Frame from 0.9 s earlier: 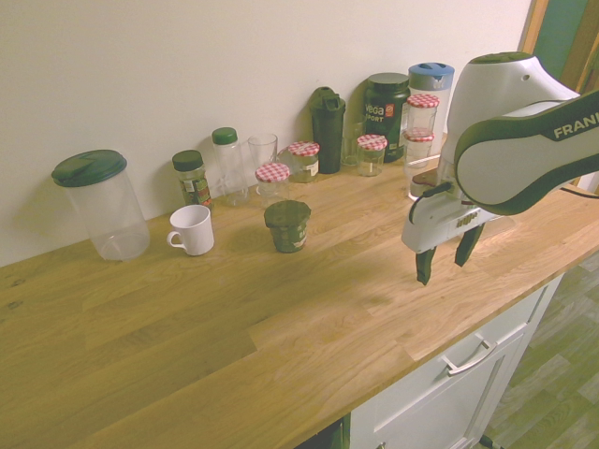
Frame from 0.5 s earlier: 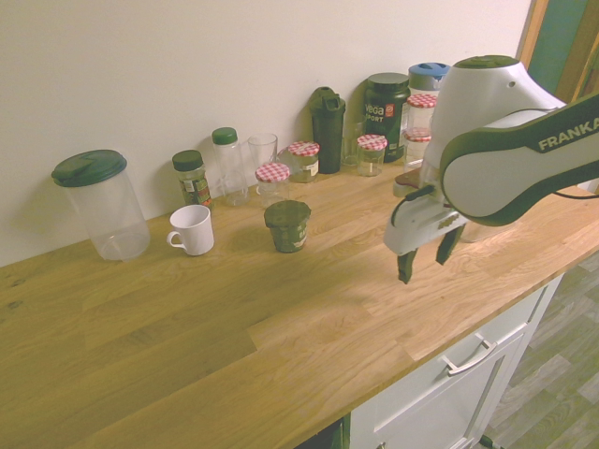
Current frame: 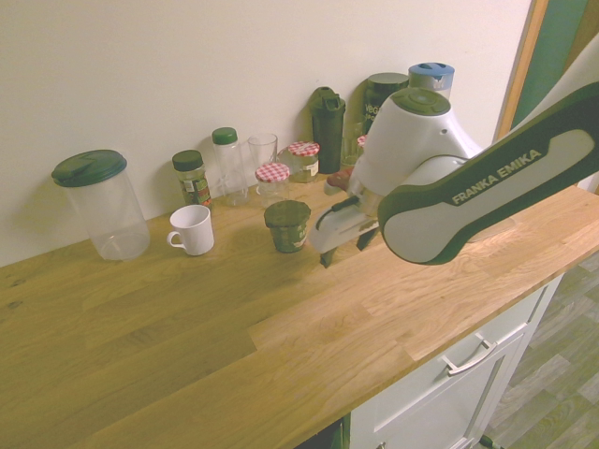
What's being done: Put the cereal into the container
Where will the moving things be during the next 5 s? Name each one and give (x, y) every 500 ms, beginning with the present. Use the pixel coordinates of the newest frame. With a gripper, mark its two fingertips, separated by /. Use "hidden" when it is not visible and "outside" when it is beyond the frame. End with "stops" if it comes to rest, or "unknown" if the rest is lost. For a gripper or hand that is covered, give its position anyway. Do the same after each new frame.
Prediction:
dark green cereal cup: (287, 225) (287, 225) (287, 225) (285, 226) (282, 227) (286, 204) (338, 149) (411, 121) (453, 144) (455, 172) (453, 186)
robot gripper: (326, 268)/(360, 250) (299, 254)/(335, 239) (273, 241)/(309, 228) (266, 240)/(302, 228) (265, 238)/(299, 228) (270, 215)/(303, 205) (322, 159)/(357, 150) (395, 133)/(429, 127) (436, 154)/(470, 149) (439, 181)/(472, 177) (436, 194)/(471, 189)

